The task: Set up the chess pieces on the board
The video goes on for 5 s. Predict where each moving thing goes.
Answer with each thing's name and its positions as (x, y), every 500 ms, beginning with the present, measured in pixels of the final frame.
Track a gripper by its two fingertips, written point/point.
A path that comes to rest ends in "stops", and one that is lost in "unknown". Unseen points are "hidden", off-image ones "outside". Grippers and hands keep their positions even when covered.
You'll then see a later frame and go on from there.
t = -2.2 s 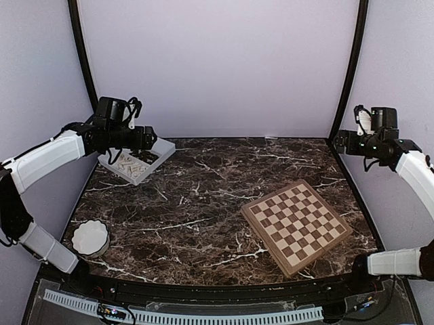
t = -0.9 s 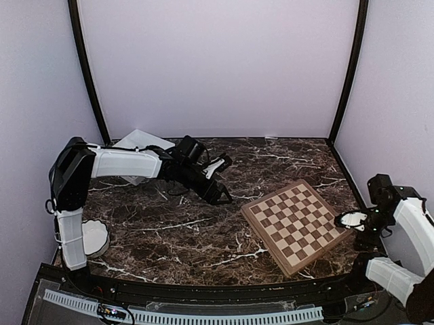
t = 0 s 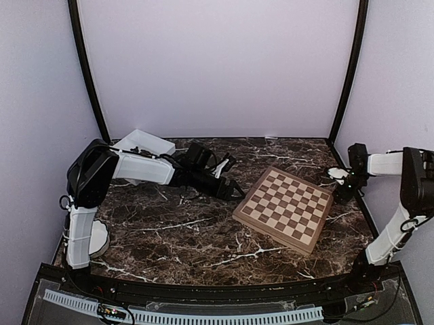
white tray of chess pieces: (137, 157) (137, 157) (137, 157) (137, 157) (137, 157) (137, 157) (137, 158) (138, 168) (148, 192) (161, 208) (163, 211)
tall white chess piece: hidden hidden hidden hidden hidden (128, 168) (128, 168) hidden hidden (153, 226) (155, 227)
white pawn: hidden hidden hidden hidden hidden (125, 169) (125, 170) (125, 171) hidden (154, 229) (156, 232)
white pawn: hidden hidden hidden hidden hidden (121, 160) (121, 160) hidden hidden (138, 216) (140, 218)
robot's left gripper: (230, 194)/(244, 197) (228, 207)/(243, 211) (232, 214)/(247, 219) (245, 224)/(259, 232) (237, 216)/(252, 228) (160, 154)/(182, 156) (137, 167)/(158, 169) (142, 189)/(160, 191) (171, 219)/(189, 224) (194, 241)/(208, 252) (169, 190)/(184, 200)
robot's right gripper: (336, 201)/(348, 187) (335, 185)/(351, 175) (325, 217)/(336, 210) (319, 200)/(328, 196) (322, 191)/(333, 187) (323, 181)/(336, 178) (322, 183)/(334, 180) (319, 186)/(331, 184) (310, 192)/(321, 188) (310, 193)/(321, 189) (315, 181)/(324, 174)

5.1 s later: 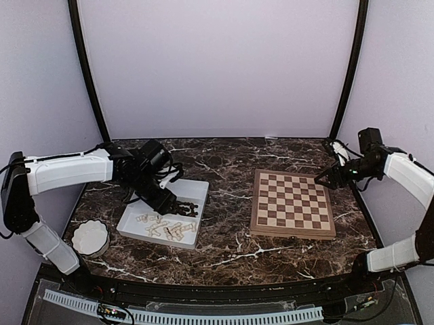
tall white chess piece: (156, 227) (156, 227) (156, 227) (156, 227) (164, 214) (170, 205) (175, 205) (179, 205) stops
robot's left gripper: (161, 201)/(174, 211) (154, 219)/(162, 226) (152, 223)/(159, 229) (154, 226)/(158, 230) (159, 210)/(163, 213) (167, 210)/(171, 212) (175, 206)/(178, 208) (179, 207)/(181, 209) (179, 208)/(182, 210) (174, 216)/(179, 219) (177, 212)/(180, 214)
robot's right gripper: (315, 180)/(324, 173) (314, 184)/(320, 179) (313, 186)/(318, 181) (313, 186)/(318, 182) (288, 176)/(292, 170) (222, 182)/(224, 178) (189, 192)/(192, 189) (181, 197)/(183, 194) (179, 196)/(180, 195) (179, 192)/(180, 191) (179, 191)/(180, 190)

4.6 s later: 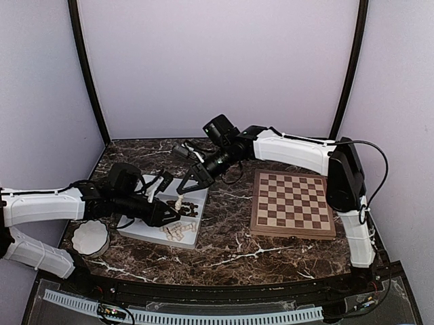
tall white chess piece: (179, 202) (179, 202) (233, 182) (275, 192) (309, 209) (316, 214) (323, 221) (319, 224) (307, 224) (300, 223) (296, 223)
robot's left gripper: (174, 214)/(179, 217) (178, 213)/(180, 214) (171, 224)/(173, 225) (167, 238)/(170, 238) (164, 238)/(171, 241) (162, 231)/(173, 234) (167, 215)/(177, 219) (167, 214)/(178, 218) (169, 212)/(180, 216) stops
robot's right gripper: (179, 192)/(180, 191) (180, 190)/(181, 190) (223, 170)/(224, 168) (292, 190)/(294, 188) (308, 203)/(309, 200) (315, 203)/(317, 200) (328, 214)/(330, 211) (317, 221)/(318, 218) (306, 218)/(307, 215) (298, 218)/(299, 215) (298, 218)/(299, 215)

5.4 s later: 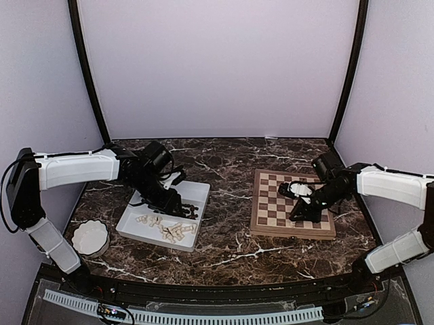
white pawn: (161, 228) (161, 228) (161, 228) (161, 228) (161, 228) hidden hidden hidden hidden hidden (204, 169)
robot's left gripper: (171, 212)/(182, 215) (171, 213)/(181, 217) (170, 214)/(181, 217) (170, 214)/(181, 217) (165, 214)/(176, 217) (146, 228)/(158, 230) (162, 227)/(171, 228) (163, 229)/(172, 231) (165, 232)/(170, 233) (172, 201)/(176, 202) (206, 154)/(208, 152)
robot's right gripper: (291, 218)/(292, 215) (287, 216)/(288, 212) (288, 216)/(289, 213) (289, 218)/(290, 214) (287, 205)/(289, 197) (295, 197)/(297, 192) (294, 197)/(297, 192) (295, 200)/(297, 195) (295, 200)/(297, 195) (289, 182)/(291, 178) (255, 150)/(257, 149)

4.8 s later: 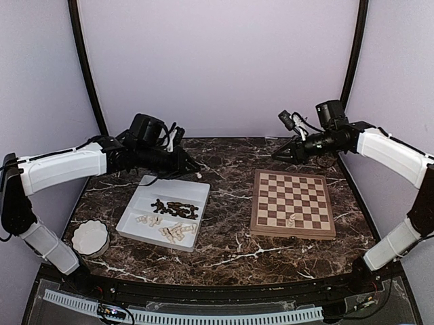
white pawn: (199, 175) (212, 159) (220, 149) (220, 149) (233, 150) (264, 153) hidden (326, 219) stops
robot's left gripper: (195, 171)/(199, 169) (215, 156)/(216, 152) (218, 150)/(218, 146) (219, 149)/(219, 145) (219, 155)/(219, 146) (205, 168)/(212, 161) (194, 168)/(203, 162) (194, 168)/(203, 163) (195, 167)/(203, 162) (195, 171)/(203, 166) (194, 173)/(203, 168)
robot's right gripper: (272, 157)/(275, 154) (236, 146)/(239, 145) (227, 150)/(230, 150) (222, 150)/(223, 151) (225, 154)/(226, 154) (291, 173)/(291, 171) (331, 215)/(331, 212) (331, 218)/(331, 216) (330, 218)/(330, 216) (329, 215)/(329, 213) (328, 218)/(328, 212)

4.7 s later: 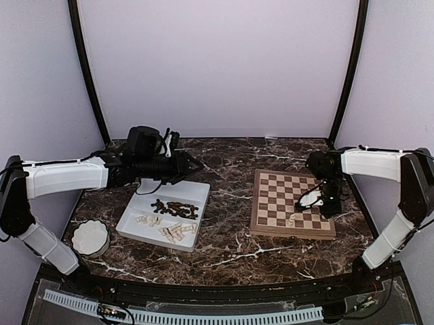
white pawn: (140, 219) (140, 219) (140, 219) (140, 219) (140, 219) (140, 219) (141, 219) (195, 194) (244, 198) (259, 207) (262, 212)
robot's left gripper: (194, 173)/(203, 167) (194, 174)/(203, 168) (175, 180)/(186, 176) (137, 202)/(148, 201) (136, 212)/(143, 212) (140, 217)/(147, 216) (143, 219)/(146, 219) (187, 181)/(190, 182) (250, 196)/(252, 197) (258, 207)/(260, 208) (261, 209)/(264, 210)
robot's right gripper: (328, 217)/(328, 212) (328, 218)/(328, 212) (325, 201)/(326, 192) (304, 193)/(306, 187) (299, 190)/(301, 185) (299, 193)/(301, 188) (298, 193)/(301, 188) (299, 192)/(302, 188) (318, 187)/(322, 185) stops

